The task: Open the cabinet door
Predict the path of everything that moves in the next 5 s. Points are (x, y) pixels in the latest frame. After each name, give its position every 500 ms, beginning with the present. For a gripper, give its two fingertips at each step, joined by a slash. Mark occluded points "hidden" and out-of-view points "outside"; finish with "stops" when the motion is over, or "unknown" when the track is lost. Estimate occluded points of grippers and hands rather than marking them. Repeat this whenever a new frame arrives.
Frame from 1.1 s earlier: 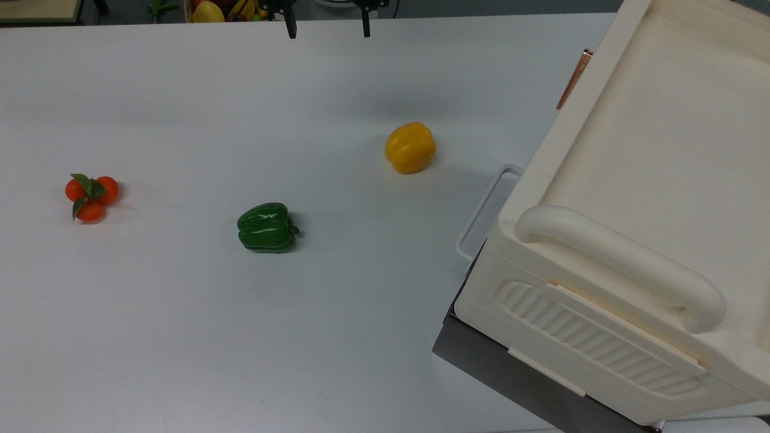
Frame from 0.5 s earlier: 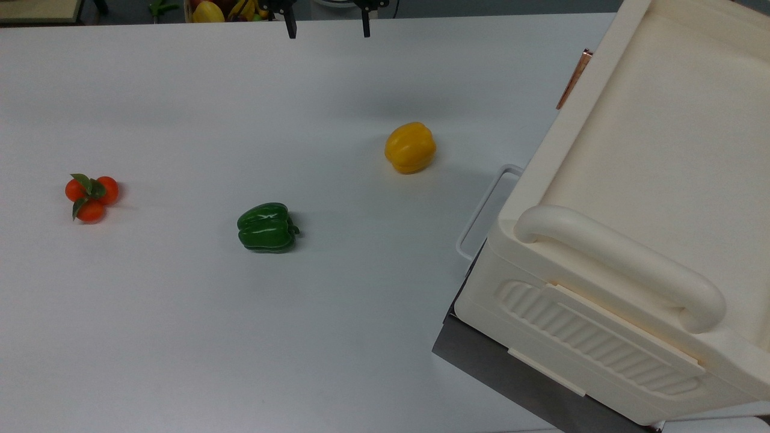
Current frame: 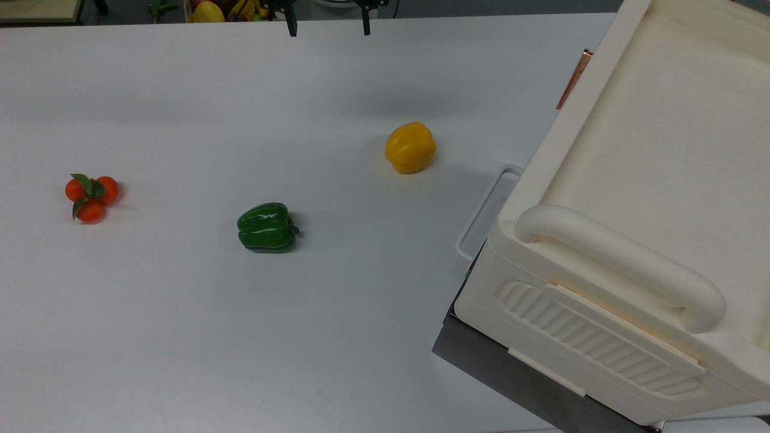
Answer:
cream cabinet door with copper handle: (550, 143) (550, 143) (550, 143) (550, 143) (550, 143) (550, 143) (550, 143) (550, 143) (547, 142) (538, 140) (511, 135)
gripper: (301, 37)/(368, 36) (303, 37)/(370, 33) (368, 38)/(433, 15) (464, 37)/(508, 12) (520, 31)/(536, 15) (545, 58)/(560, 40) (578, 68)/(592, 49) (585, 66)/(590, 60) (585, 66)/(589, 59) (565, 60)/(570, 54) (517, 50)/(523, 44)

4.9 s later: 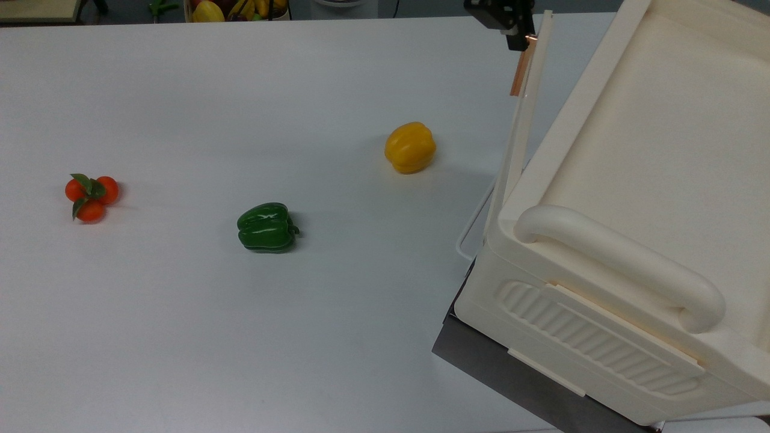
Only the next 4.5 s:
cream cabinet door with copper handle: (516, 135) (477, 137) (436, 152) (409, 170) (396, 179) stops
gripper: (523, 51)/(529, 44) (443, 53)/(449, 48) (362, 83)/(369, 78) (304, 120)/(315, 116) (264, 142)/(284, 135) (171, 129)/(246, 113) (182, 59)/(256, 47) outside outside unknown

